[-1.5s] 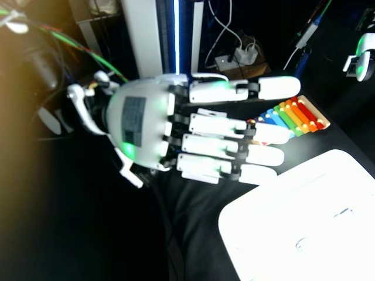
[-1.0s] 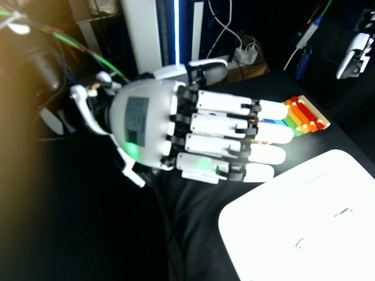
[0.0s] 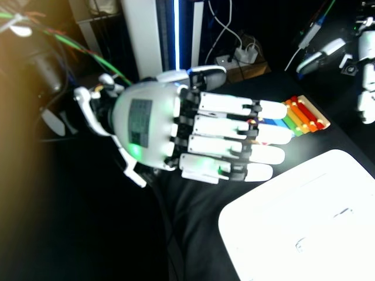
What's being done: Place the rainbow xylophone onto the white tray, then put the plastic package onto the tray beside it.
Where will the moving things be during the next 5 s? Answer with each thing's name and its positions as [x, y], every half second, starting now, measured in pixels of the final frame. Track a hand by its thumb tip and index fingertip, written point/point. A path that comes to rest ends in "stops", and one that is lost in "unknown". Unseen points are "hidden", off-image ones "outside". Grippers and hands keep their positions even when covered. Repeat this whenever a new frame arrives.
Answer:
left robot hand: [226, 75]/[287, 111] [224, 75]/[288, 107] [223, 76]/[289, 103] [222, 76]/[291, 100] stops
right robot hand: [298, 73]/[362, 117] [291, 75]/[344, 123] [283, 77]/[326, 129] [276, 79]/[308, 134] [270, 79]/[296, 134] [268, 79]/[293, 134] [268, 83]/[294, 137] [270, 89]/[295, 141] [273, 96]/[296, 144] [277, 102]/[296, 147] [280, 103]/[296, 146]

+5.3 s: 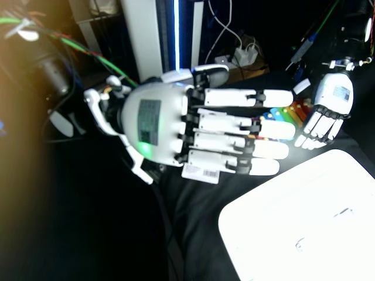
rainbow xylophone: [285, 122] [284, 118] [288, 115] [292, 115] [300, 118] [320, 136] [339, 155] [356, 169] [367, 180] [372, 190] [369, 195]
left robot hand: [228, 71]/[292, 98] [226, 68]/[292, 95] [227, 68]/[293, 96] [226, 68]/[293, 95] [226, 67]/[293, 95] [227, 67]/[296, 93] [228, 66]/[298, 92] [228, 63]/[301, 88] [228, 61]/[304, 87] [229, 62]/[305, 88] [229, 60]/[306, 84]
right robot hand: [281, 102]/[296, 146] [281, 99]/[297, 142] [284, 93]/[301, 138] [288, 93]/[310, 138] [294, 95]/[325, 139] [307, 109]/[345, 153] [319, 123]/[365, 166] [330, 135]/[374, 179] [339, 145]/[374, 190] [344, 154]/[374, 200] [340, 159]/[374, 203]

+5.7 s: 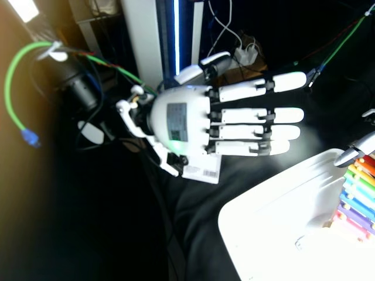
left robot hand: [230, 58]/[306, 78] [231, 57]/[306, 78] [231, 57]/[307, 77] [231, 57]/[307, 77] [228, 63]/[306, 81] [224, 68]/[301, 88] [218, 74]/[292, 99] [212, 80]/[283, 109] [201, 88]/[267, 124] [193, 96]/[254, 136] [189, 103]/[244, 145]
right robot hand: [335, 165]/[374, 208] [331, 164]/[374, 206] [330, 164]/[374, 205] [330, 167]/[374, 208] [332, 156]/[374, 193] [329, 139]/[374, 175] [319, 114]/[374, 153] [310, 89]/[374, 130] [305, 84]/[374, 125] stops

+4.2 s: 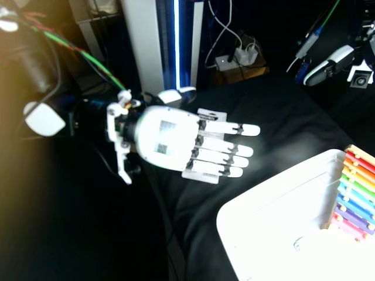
white plastic package: [206, 146] [207, 145] [207, 143] [207, 140] [207, 140] [207, 141] [210, 141] [210, 141] [209, 139] [210, 139] [216, 142]
left robot hand: [196, 92]/[260, 131] [191, 99]/[250, 140] [188, 105]/[243, 148] [189, 107]/[243, 150] [189, 106]/[243, 149] [183, 107]/[238, 147] [183, 113]/[232, 148] [188, 135]/[228, 150] [198, 141]/[225, 151] [203, 143]/[222, 151] [209, 145]/[227, 152]

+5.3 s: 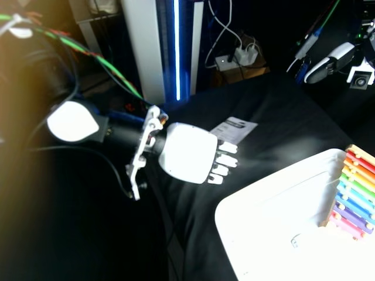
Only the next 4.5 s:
white plastic package: [219, 143] [242, 143] [271, 151] [288, 176] [292, 198] [286, 205] [271, 220] [266, 229] [268, 227] [265, 221]
left robot hand: [213, 146]/[230, 152] [234, 145]/[251, 151] [262, 152]/[279, 160] [279, 176]/[294, 184] [286, 195]/[306, 203] [285, 203]/[315, 215] [260, 206]/[300, 237] [251, 212]/[294, 253] [256, 204]/[314, 255] [262, 188]/[353, 269]
right robot hand: [305, 81]/[374, 125] [305, 82]/[374, 125] [304, 82]/[374, 125] [304, 82]/[374, 125] [304, 82]/[374, 125] [304, 81]/[374, 125] [304, 77]/[374, 125] [304, 74]/[374, 125] stops

